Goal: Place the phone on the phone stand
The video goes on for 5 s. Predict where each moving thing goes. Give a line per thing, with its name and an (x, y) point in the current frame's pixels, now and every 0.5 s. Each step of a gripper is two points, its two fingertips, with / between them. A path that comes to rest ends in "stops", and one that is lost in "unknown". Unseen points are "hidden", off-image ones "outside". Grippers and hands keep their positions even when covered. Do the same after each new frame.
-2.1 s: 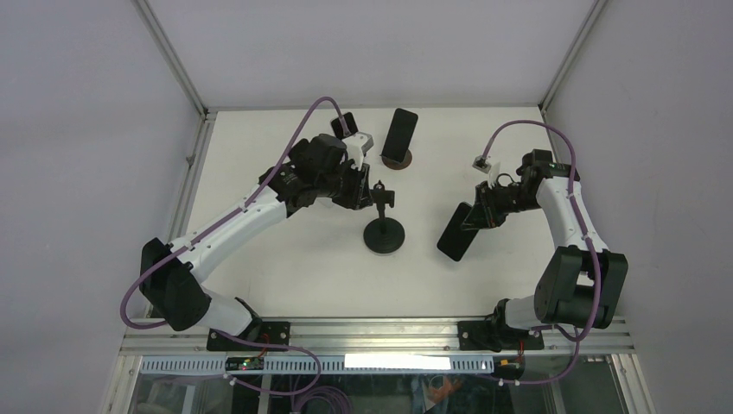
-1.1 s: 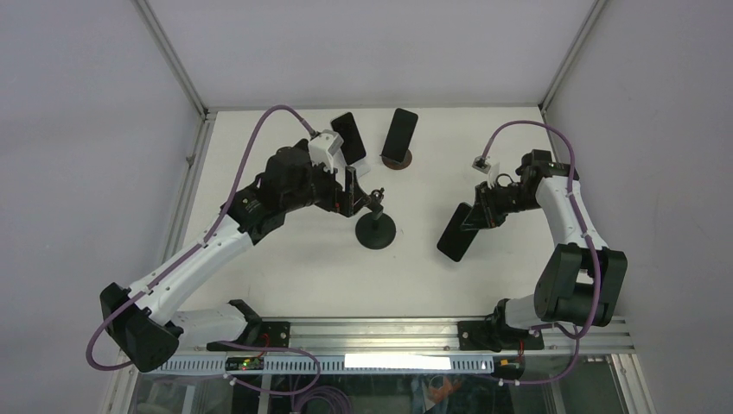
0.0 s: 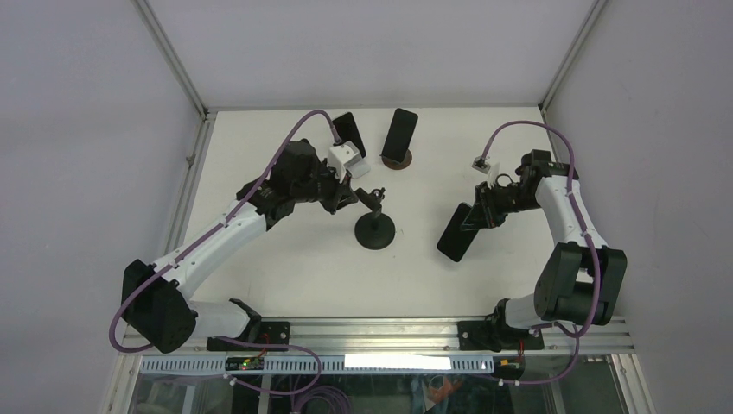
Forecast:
black smartphone: (458, 232) (436, 221) (398, 235) (374, 232) (370, 222) (376, 222) (386, 219) (399, 217) (409, 216) (407, 214) (422, 205)
black clamp phone stand with round base: (374, 221) (379, 228) (382, 233) (384, 236) (386, 237) (387, 236) (391, 232) (397, 227) stops
robot's left gripper: (358, 198)/(358, 199) (362, 202)/(363, 203) (370, 206)/(371, 207) (374, 211)/(375, 212) (376, 212)/(377, 213) (377, 212)/(377, 213) (379, 212)/(380, 213) (375, 202)/(375, 202) (376, 205)/(376, 205) (353, 200)/(368, 211) (384, 228)/(404, 235)
robot's right gripper: (462, 226)/(463, 226) (455, 219)/(456, 217) (396, 242)/(395, 239) (369, 228)/(368, 225) (372, 219)/(371, 217) (378, 219)/(377, 216) (387, 216)/(387, 213) (406, 214)/(406, 212) (408, 225)/(409, 223) (405, 211)/(405, 209) (437, 190)/(438, 187)

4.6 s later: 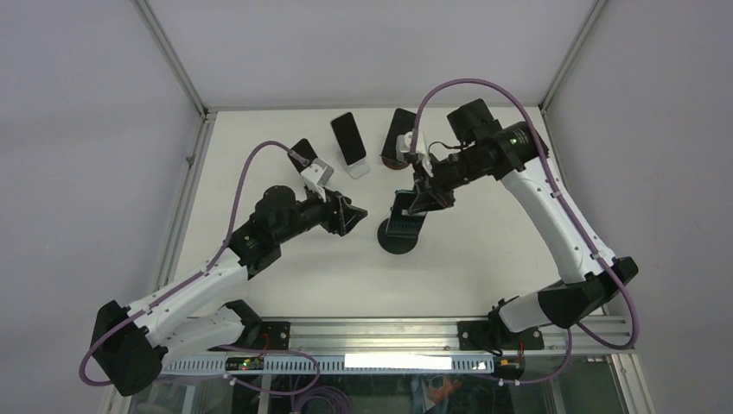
black smartphone: (407, 214) (424, 203) (436, 196) (425, 200) (411, 204) (409, 222) (400, 234) (398, 234) (396, 237) stops
black clamp phone stand with round base: (400, 225) (400, 225) (399, 224) (402, 227) (406, 230) (408, 232) (409, 233) (409, 236) (409, 237) stops
robot's left gripper: (352, 200)/(367, 211) (385, 227)/(406, 233) (379, 207)/(390, 208) (387, 204)/(388, 204) (394, 206)/(395, 207) (396, 208)/(397, 209) (398, 210)/(399, 210) (397, 212)/(399, 213) (400, 214)/(401, 215) stops
robot's right gripper: (408, 210)/(408, 208) (438, 190)/(438, 187) (440, 192)/(440, 190) (438, 194)/(438, 191) (414, 202)/(414, 199) (414, 219)/(413, 216) (403, 233)/(401, 231) (401, 230)/(400, 228) (398, 235)/(396, 233) stops

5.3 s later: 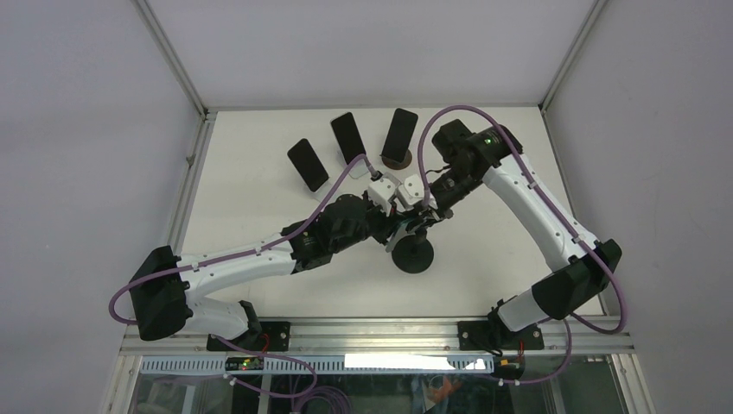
black smartphone: (401, 233) (405, 231) (410, 227) (413, 223) (415, 220) (417, 218) (419, 217) (422, 216) (425, 214) stops
black clamp phone stand with round base: (412, 241) (412, 240) (413, 237) (414, 235) (415, 233) (416, 232) (418, 231) stops
robot's right gripper: (407, 230)/(405, 227) (409, 230)/(408, 227) (414, 225)/(413, 222) (416, 220)/(416, 217) (419, 216)/(420, 214) (420, 215)/(421, 212) (422, 214)/(422, 211) (424, 212)/(425, 210) (427, 210)/(428, 208) stops

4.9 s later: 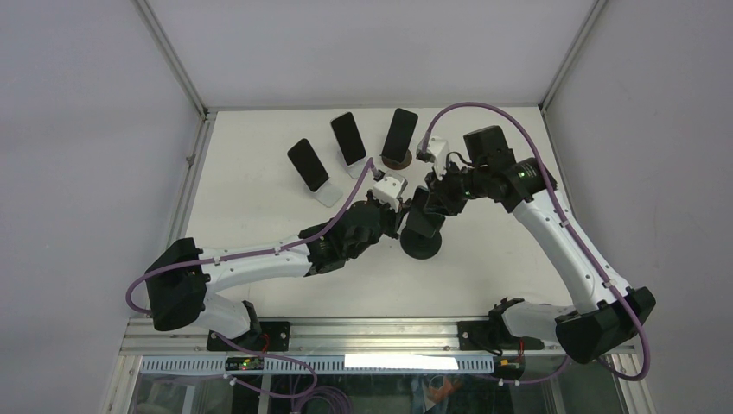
black smartphone: (426, 212) (427, 211) (427, 210) (427, 210) (429, 209) (432, 208) (438, 203) (454, 184) (451, 153) (445, 136) (443, 136)
black clamp phone stand with round base: (421, 229) (423, 228) (424, 228) (424, 228) (425, 226) (427, 224) (434, 220) (449, 204) (447, 175) (443, 158) (442, 158)
robot's left gripper: (405, 203)/(406, 204) (406, 202)/(407, 203) (406, 203)/(407, 204) (406, 205)/(408, 205) (401, 206)/(409, 209) (401, 199)/(411, 202) (373, 204)/(401, 218) (362, 218)/(388, 231) (357, 219)/(384, 232) (351, 217)/(379, 230) (358, 210)/(387, 226)
robot's right gripper: (428, 208)/(430, 206) (430, 206)/(431, 204) (429, 206)/(431, 204) (429, 206)/(430, 204) (428, 208)/(429, 206) (432, 203)/(434, 201) (436, 203)/(437, 201) (456, 179)/(457, 177) (451, 149)/(453, 147) (444, 130)/(449, 125) (453, 131)/(472, 115)

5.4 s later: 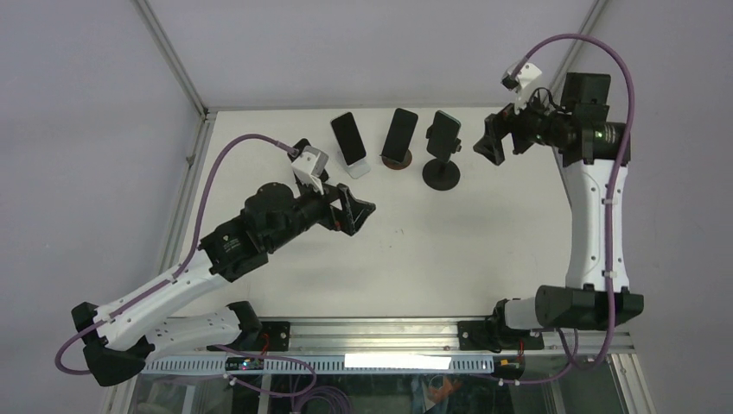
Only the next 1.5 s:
robot's left gripper: (344, 191)/(374, 205) (303, 167)/(338, 179) (280, 165)/(315, 178) (282, 169)/(317, 183)
robot's right gripper: (475, 146)/(502, 124) (485, 164)/(521, 147) (487, 157)/(524, 143) (488, 157)/(526, 145)

